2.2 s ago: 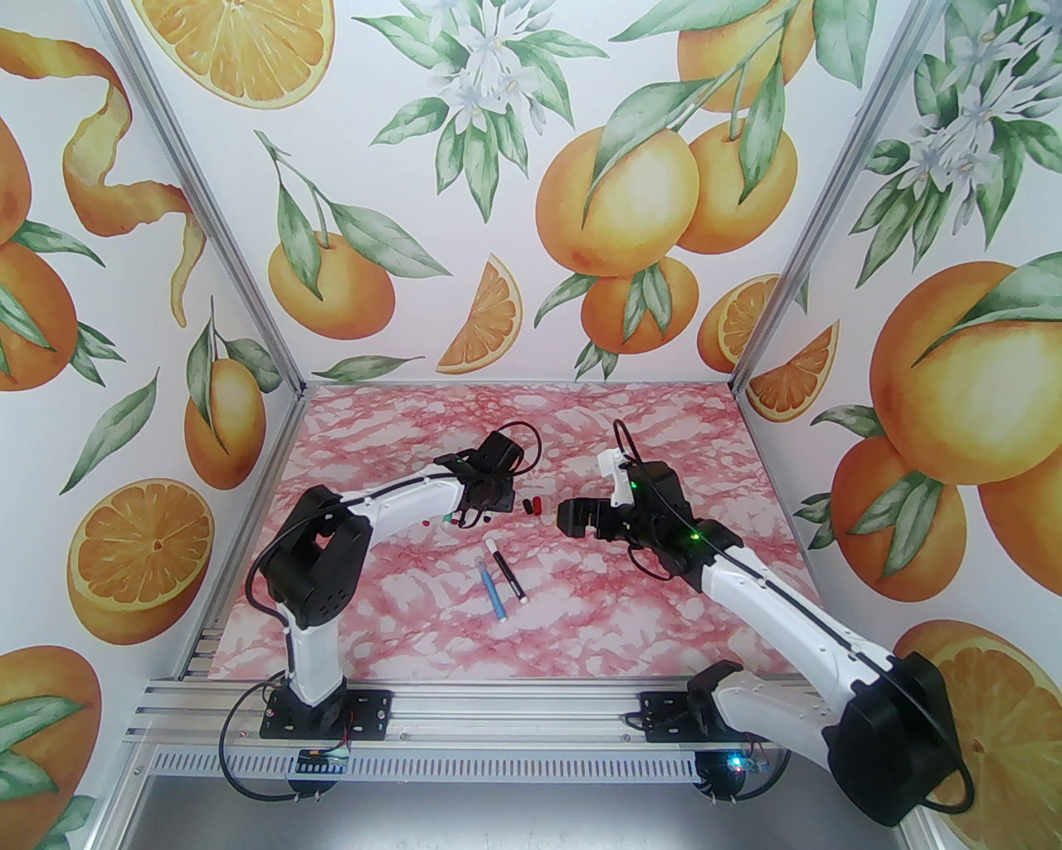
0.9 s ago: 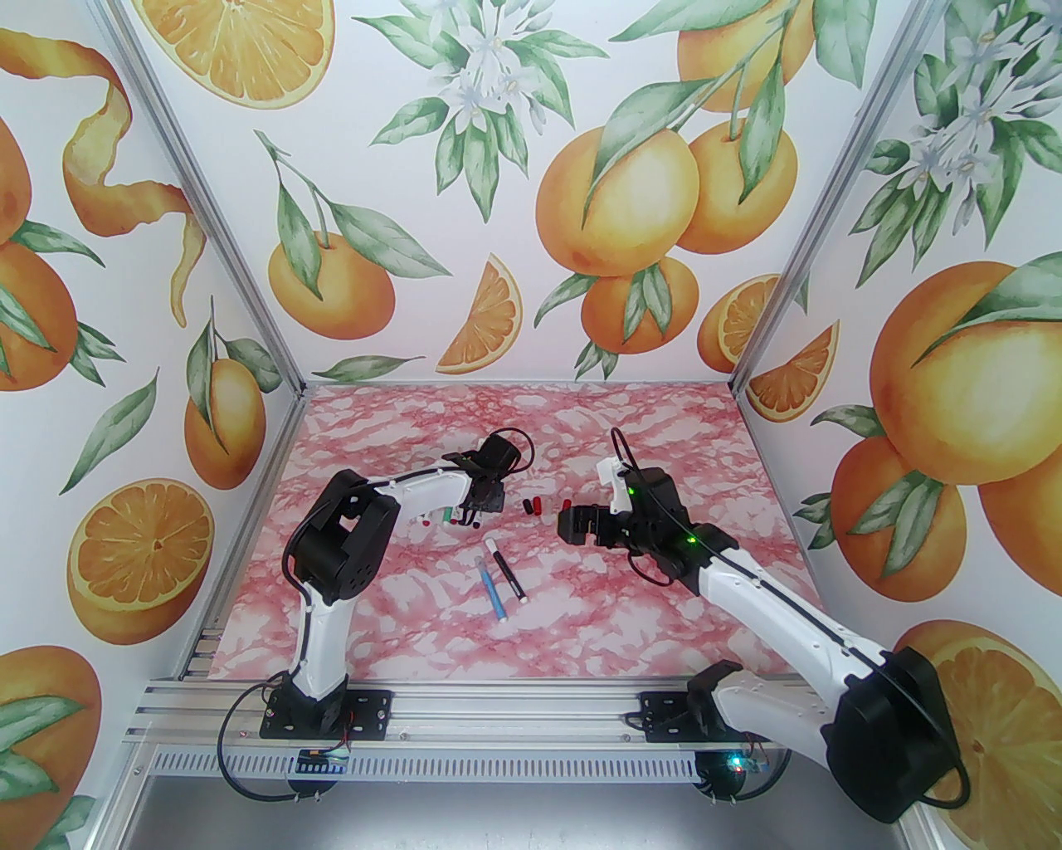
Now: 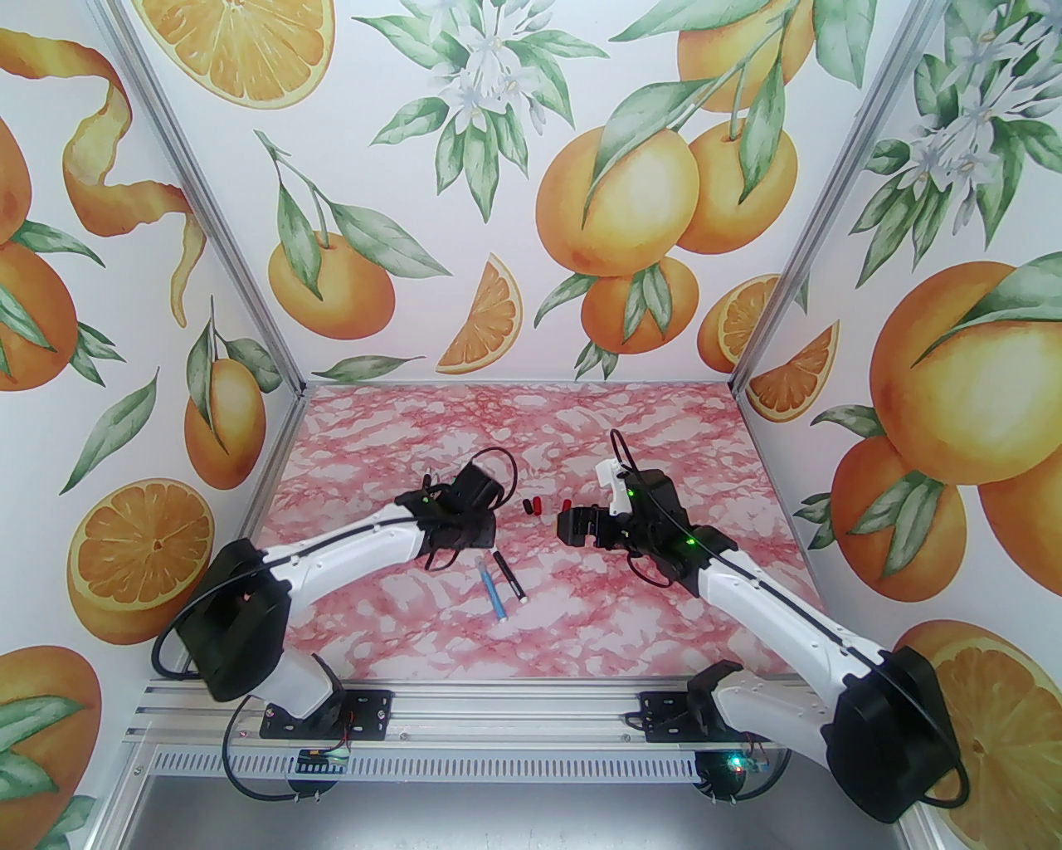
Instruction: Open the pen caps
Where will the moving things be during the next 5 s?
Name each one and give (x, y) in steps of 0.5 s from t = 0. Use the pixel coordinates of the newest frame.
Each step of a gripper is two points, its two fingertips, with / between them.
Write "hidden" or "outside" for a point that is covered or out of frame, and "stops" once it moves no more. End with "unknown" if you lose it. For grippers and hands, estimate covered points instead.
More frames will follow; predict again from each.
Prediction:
blue pen: (491, 589) (491, 589) (487, 591) (466, 598) (463, 595) (488, 565) (524, 553) (533, 547) stops
clear pen cap: (480, 563) hidden hidden hidden hidden hidden (534, 525) hidden hidden hidden hidden
left gripper: (470, 541)/(489, 543) (474, 579)/(494, 579) (475, 591)/(490, 591) (461, 597)/(474, 598) (458, 594)/(470, 595) (483, 560)/(494, 563) (518, 550)/(528, 554) (526, 545)/(536, 550) (529, 542)/(539, 547) (531, 544)/(545, 549) (534, 548)/(549, 552)
right gripper: (559, 523)/(561, 536) (558, 530)/(560, 543) (558, 531)/(559, 545) (558, 531)/(559, 545) (556, 530)/(558, 543) (558, 506)/(554, 521) (531, 496)/(528, 511) (532, 500)/(529, 514) (535, 503)/(533, 515) stops

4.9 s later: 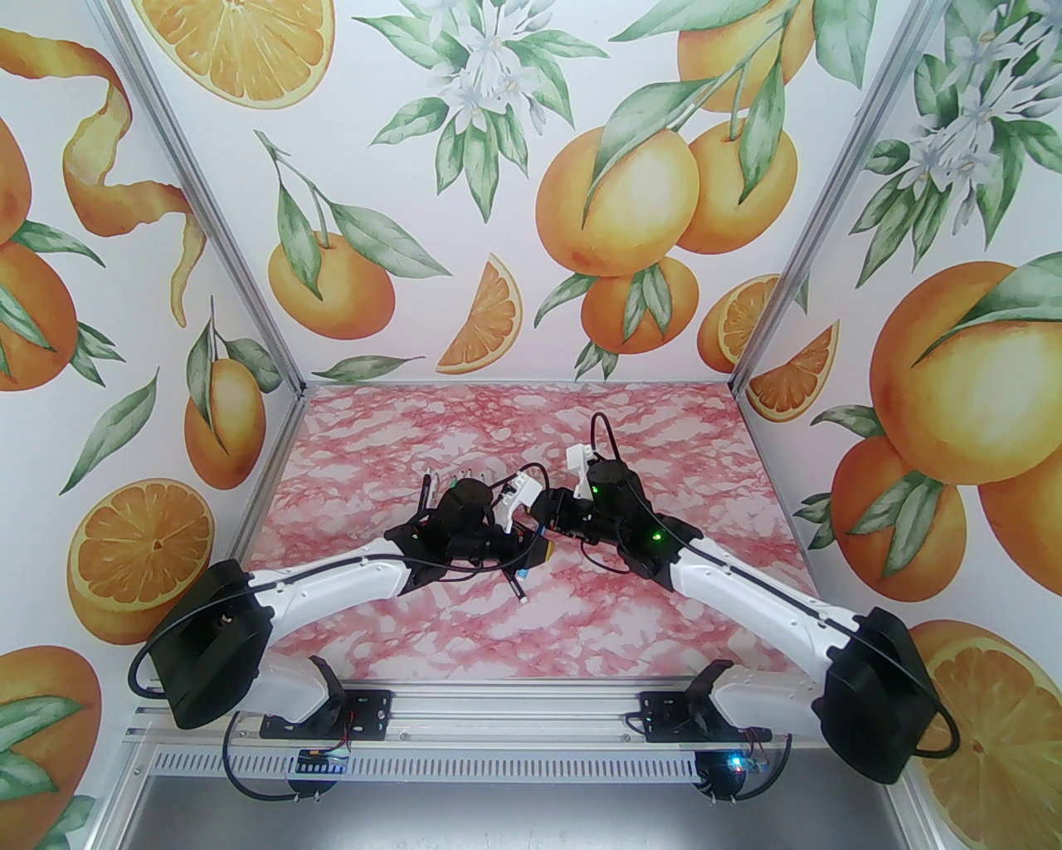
blue pen: (536, 550) (541, 546) (532, 546) (517, 536) (499, 520) (494, 519) stops
left gripper: (533, 548)/(548, 553) (538, 546)/(553, 551) (529, 547)/(544, 552) (513, 540)/(527, 545) (494, 528)/(507, 533) (489, 528)/(502, 533) stops
right gripper: (541, 506)/(538, 516) (549, 503)/(546, 513) (564, 490)/(561, 498) (582, 490)/(581, 498) (596, 502)/(599, 509) (596, 501)/(602, 506) (596, 505)/(602, 509) (596, 505)/(602, 508) (592, 503)/(598, 507) (583, 502)/(587, 508) (578, 502)/(579, 510)

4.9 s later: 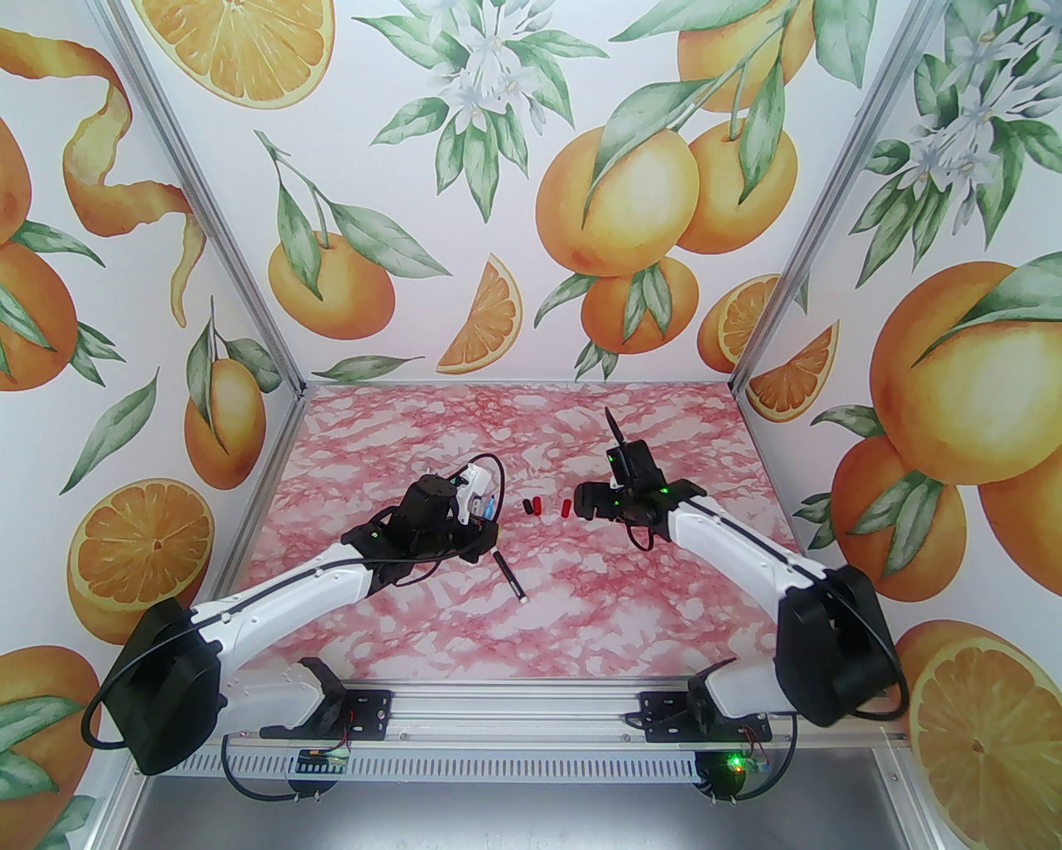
blue pen: (488, 520) (494, 502) (501, 484) (506, 470) stops
left gripper: (481, 530)/(494, 535) (488, 510)/(502, 516) (495, 490)/(510, 497) (501, 475)/(516, 481) stops
right gripper: (576, 501)/(577, 510) (585, 504)/(587, 512) (595, 506)/(596, 514) (602, 508)/(604, 516) (603, 509)/(606, 516) (604, 510)/(607, 516) (602, 502)/(607, 507) (599, 491)/(606, 496) (597, 505)/(605, 508) stops

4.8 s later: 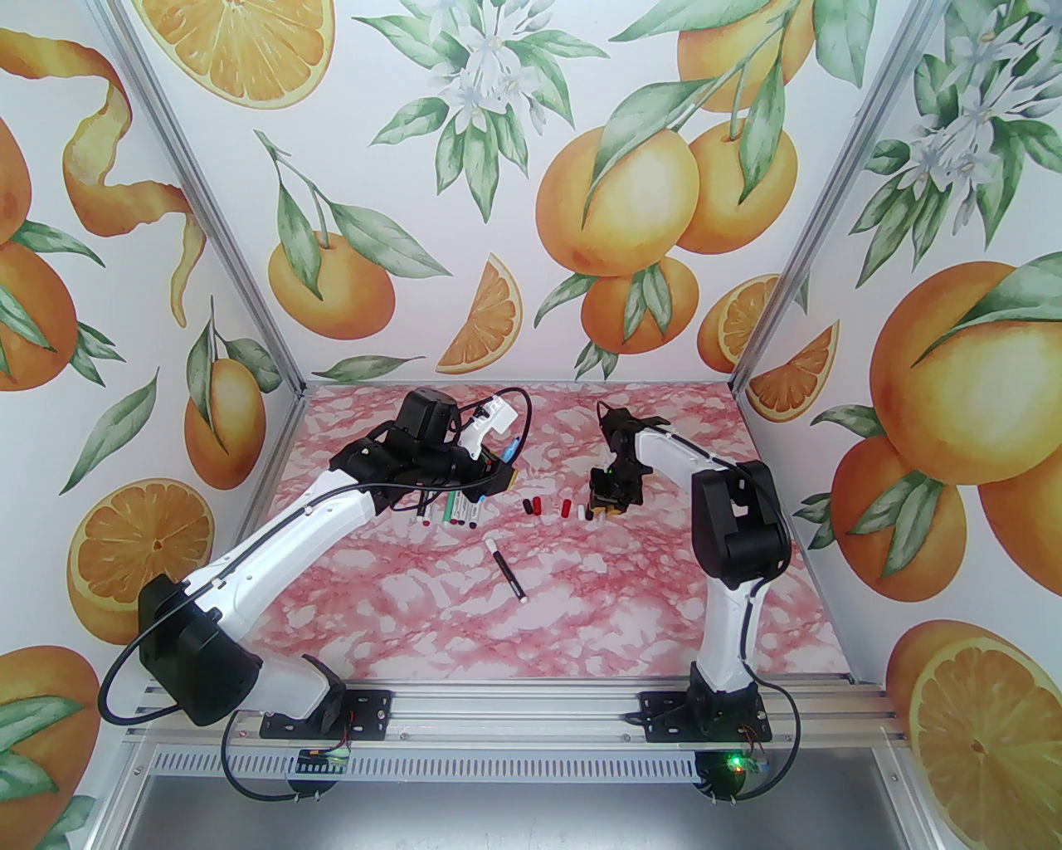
blue pen: (503, 465) (503, 465) (501, 467) (499, 471) (497, 475) (491, 486) (499, 496) (494, 493) (491, 500) stops
left gripper: (498, 471)/(513, 478) (498, 471)/(513, 478) (496, 474)/(511, 480) (494, 476)/(508, 482) (492, 480)/(505, 485) (487, 491)/(499, 495) (496, 503)/(508, 505) (491, 501)/(503, 503) stops
right gripper: (597, 508)/(609, 511) (595, 505)/(610, 509) (589, 502)/(601, 509) (584, 499)/(590, 510) (582, 499)/(583, 514) (596, 515)/(596, 530) (609, 528)/(611, 543) stops

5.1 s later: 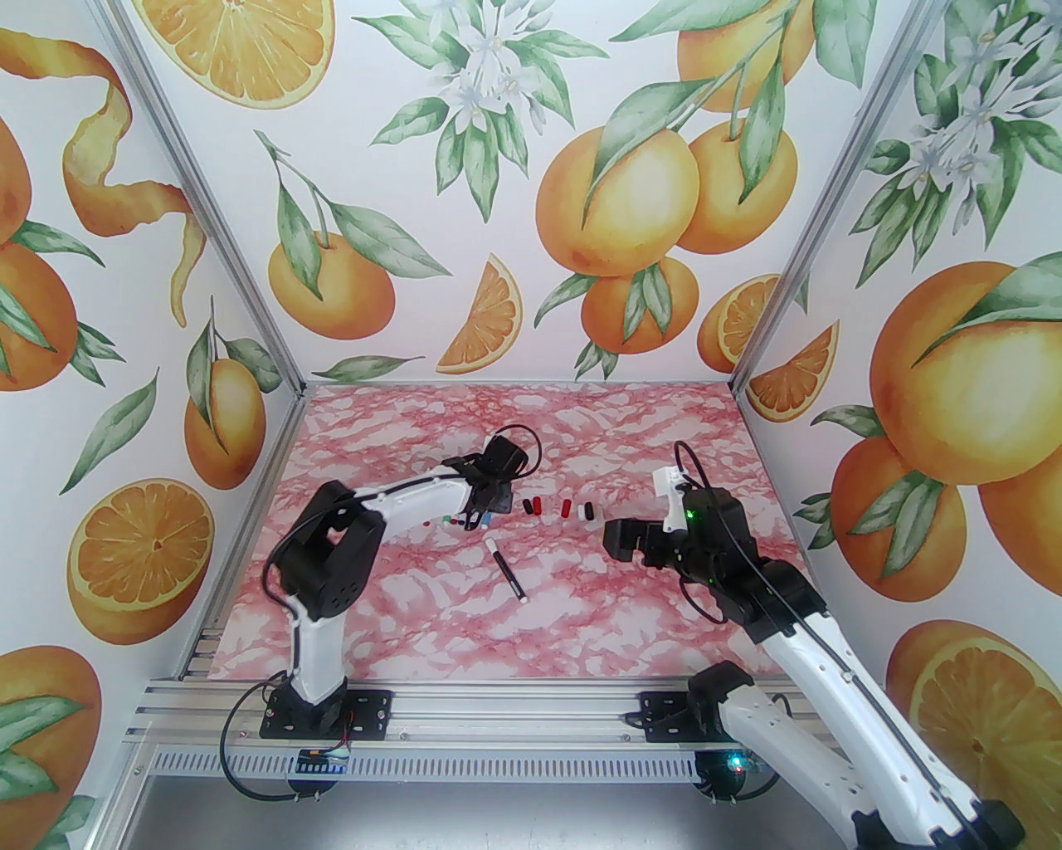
black pen: (508, 573) (508, 573) (508, 573) (507, 574) (498, 577) (494, 577) (508, 562) (537, 547) (550, 555) stops
white pen cap: (491, 545) hidden hidden hidden hidden hidden hidden (546, 506) hidden hidden hidden
left gripper: (484, 505)/(503, 506) (488, 548)/(508, 550) (496, 564)/(516, 564) (500, 573)/(516, 573) (493, 581)/(505, 582) (489, 580)/(500, 583) (503, 562)/(515, 566) (532, 543)/(543, 547) (544, 550)/(555, 555) stops
right gripper: (604, 533)/(606, 548) (606, 540)/(607, 554) (607, 541)/(609, 556) (607, 541)/(609, 556) (606, 541)/(608, 556) (602, 540)/(602, 555) (593, 527)/(591, 543) (579, 510)/(574, 526) stops

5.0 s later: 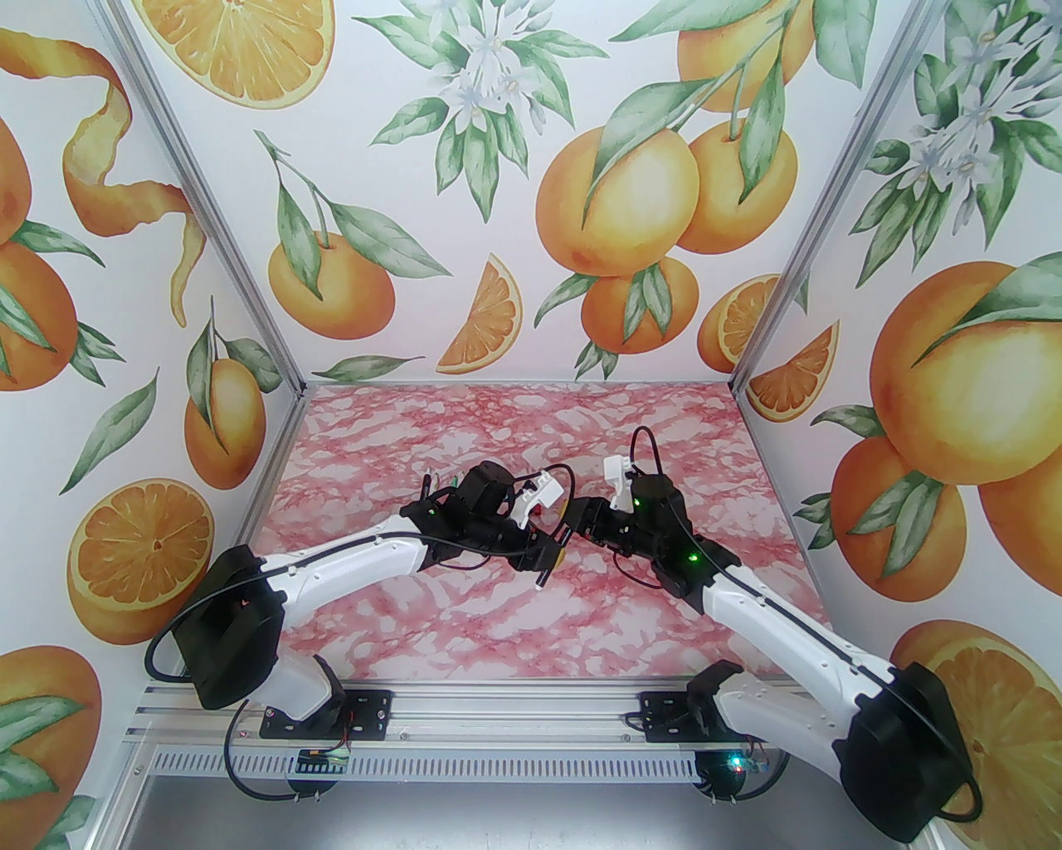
black pen: (554, 556) (556, 554) (563, 554) (566, 551) (549, 545) (533, 538) (518, 533) (513, 535) (509, 535) (509, 526) (513, 511)
left gripper: (549, 553)/(561, 558) (553, 551)/(568, 558) (559, 554)/(574, 561) (563, 551)/(577, 558) (544, 546)/(558, 552) (526, 542)/(540, 547) (510, 538)/(524, 543) (506, 540)/(519, 545) (503, 540)/(516, 545) (504, 531)/(518, 536) (508, 520)/(521, 523)
right gripper: (573, 511)/(568, 523) (573, 510)/(569, 520) (581, 511)/(576, 521) (587, 508)/(582, 518) (595, 506)/(592, 516) (602, 504)/(601, 513) (607, 504)/(609, 511) (604, 506)/(609, 511) (602, 508)/(609, 511) (601, 506)/(611, 511) (594, 508)/(596, 521)

